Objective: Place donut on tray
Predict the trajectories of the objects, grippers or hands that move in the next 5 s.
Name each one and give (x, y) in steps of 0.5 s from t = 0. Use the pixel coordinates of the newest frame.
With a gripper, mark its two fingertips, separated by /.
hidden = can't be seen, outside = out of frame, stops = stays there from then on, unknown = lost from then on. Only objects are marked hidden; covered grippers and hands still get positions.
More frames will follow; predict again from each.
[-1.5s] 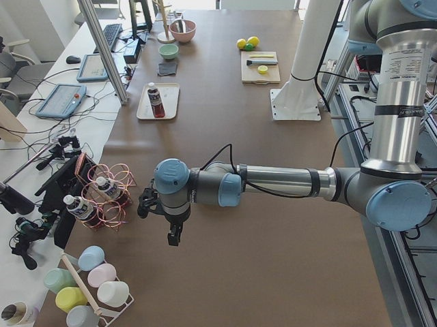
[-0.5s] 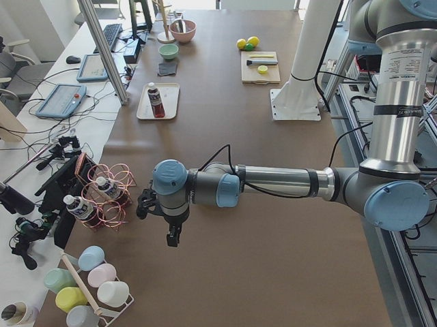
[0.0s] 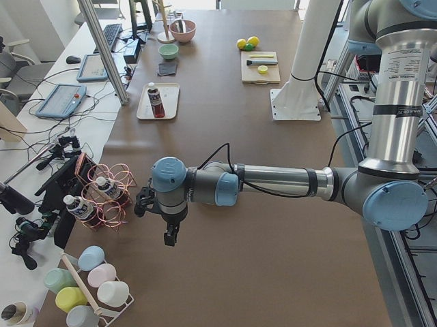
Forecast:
robot's left gripper: (173, 241)/(180, 216) (175, 244)/(182, 219) (176, 245)/(182, 220) (176, 244)/(182, 219) (175, 241)/(181, 216) (172, 230)/(179, 207) (176, 208)/(182, 187) (183, 206)/(188, 186) (193, 202)/(196, 183) (196, 207)/(199, 188) (199, 206)/(201, 193)

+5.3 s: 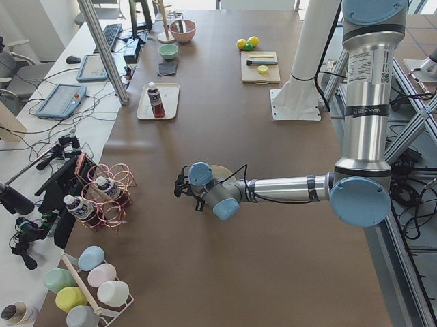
round white plate: (215, 181) (216, 180) (214, 171) (211, 158) (208, 145) (202, 129) (196, 112) (194, 98) (198, 91) (201, 84) (202, 77)
golden yellow donut: hidden hidden hidden hidden hidden hidden hidden (189, 100) (193, 92) (196, 84) (199, 76)
robot's left gripper: (201, 206)/(203, 195) (205, 206)/(207, 198) (207, 202)/(208, 202) (209, 193)/(209, 192) (201, 173)/(201, 172) (196, 144)/(196, 143) (194, 123)/(194, 122) (199, 108)/(199, 108) (202, 99)/(202, 98) (205, 96)/(205, 96) (208, 87)/(208, 87)
robot's right gripper: (219, 3)/outside (219, 3)/outside (219, 3)/outside (213, 1)/outside (206, 9)/(207, 5) (204, 18)/(205, 15) (203, 28)/(205, 25) (200, 37)/(203, 34) (201, 45)/(205, 44) (202, 51)/(205, 50) (203, 54)/(205, 53)

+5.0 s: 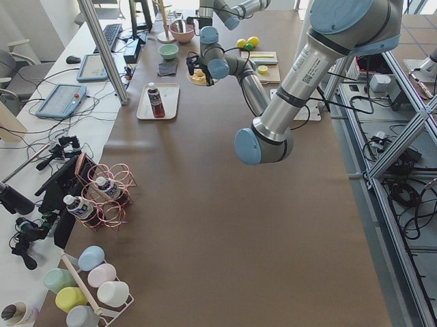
robot's left gripper: (208, 87)/(208, 87) (212, 82)/(212, 81) (211, 81)/(211, 81) (211, 82)/(211, 82) (210, 81)/(209, 81) (208, 81)/(208, 80) (208, 81)/(208, 81) (209, 83)/(207, 77) (210, 84)/(206, 71) (206, 83)/(201, 69) (200, 87)/(195, 72)
robot's right gripper: (203, 54)/(205, 54) (203, 56)/(206, 55) (205, 58)/(206, 57) (206, 60)/(208, 59) (207, 60)/(209, 60) (208, 61)/(208, 60) stops

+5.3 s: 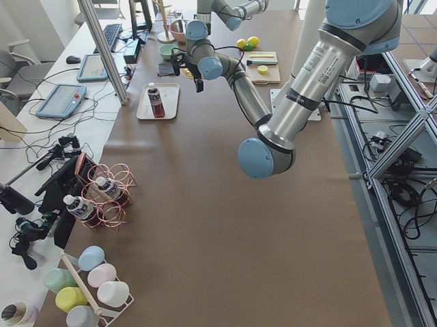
round white plate: (197, 70) (185, 73) (173, 77) (163, 83) (159, 89) (159, 92) stops
golden yellow donut: (191, 71) (180, 75) (170, 79) (159, 84) (156, 89) (156, 92) stops
robot's left gripper: (198, 95)/(194, 79) (194, 116)/(192, 100) (185, 138)/(186, 121) (172, 179)/(180, 161) (168, 205)/(179, 185) (171, 213)/(182, 192) (175, 224)/(187, 202) (174, 224)/(186, 203) (171, 222)/(183, 201) (175, 233)/(186, 211) (176, 238)/(186, 215)
robot's right gripper: (203, 60)/(203, 60) (194, 61)/(194, 61) (182, 71)/(182, 70) (172, 76)/(172, 76) (169, 82)/(169, 82) (168, 84)/(169, 83) (165, 78)/(172, 73) (176, 58)/(183, 52) (192, 33)/(195, 25) (207, 9)/outside (216, 1)/outside

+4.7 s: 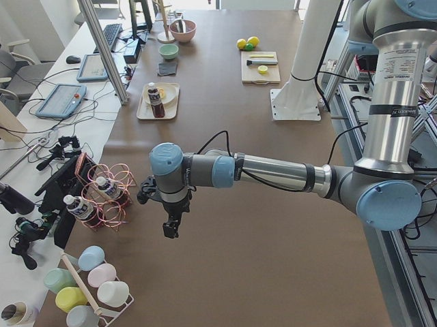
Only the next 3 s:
robot's left gripper: (175, 236)/(186, 213) (177, 243)/(187, 219) (176, 245)/(184, 220) stops

